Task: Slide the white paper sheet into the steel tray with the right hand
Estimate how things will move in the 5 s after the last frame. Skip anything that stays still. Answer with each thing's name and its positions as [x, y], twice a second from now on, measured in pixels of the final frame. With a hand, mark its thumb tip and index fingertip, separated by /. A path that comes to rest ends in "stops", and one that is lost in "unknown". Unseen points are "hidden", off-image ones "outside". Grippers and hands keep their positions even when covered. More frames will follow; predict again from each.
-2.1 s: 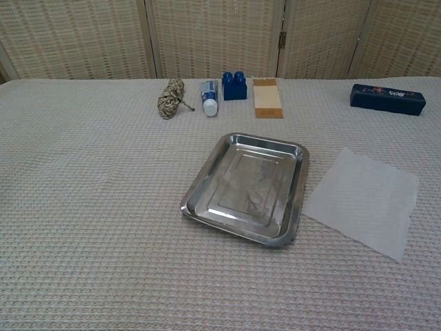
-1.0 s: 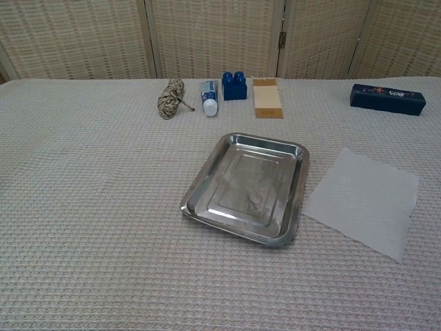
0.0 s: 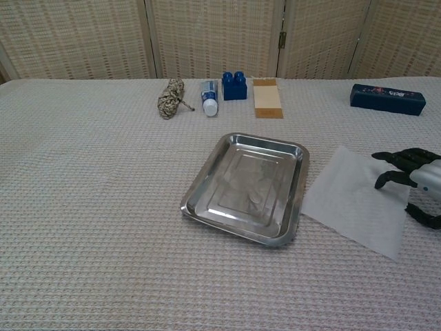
white paper sheet: [362, 199] [369, 212] [372, 196] [343, 152] [305, 148] [285, 172] [281, 192] [267, 189] [256, 187] [247, 185] [240, 186]
right robot hand: [407, 207]/[376, 188] [415, 218]/[407, 208] [418, 189]/[409, 174] [376, 138]/[368, 122] [337, 132]/[330, 117] [326, 160]/[319, 147] [324, 183]/[317, 171] [309, 179]/[302, 167] [298, 177]/[292, 165] [290, 177]/[284, 165] [285, 177]/[278, 167]

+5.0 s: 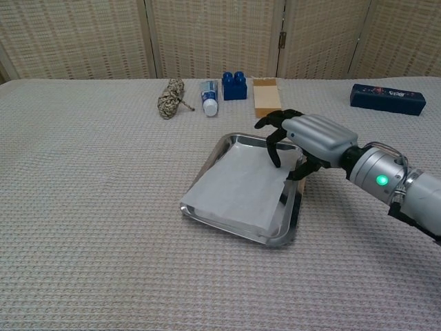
white paper sheet: [240, 186] [243, 187] [246, 187] [248, 186] [254, 187] [252, 188] [252, 188] [252, 188] [250, 187] stops
right robot hand: [285, 177]/[278, 167] [289, 179]/[281, 169] [292, 177]/[265, 146] [295, 173]/[249, 124] [299, 175]/[252, 132] [309, 176]/[262, 133] [317, 175]/[265, 125] [338, 195]/[293, 166] [333, 202]/[292, 179] [328, 190]/[287, 163] outside

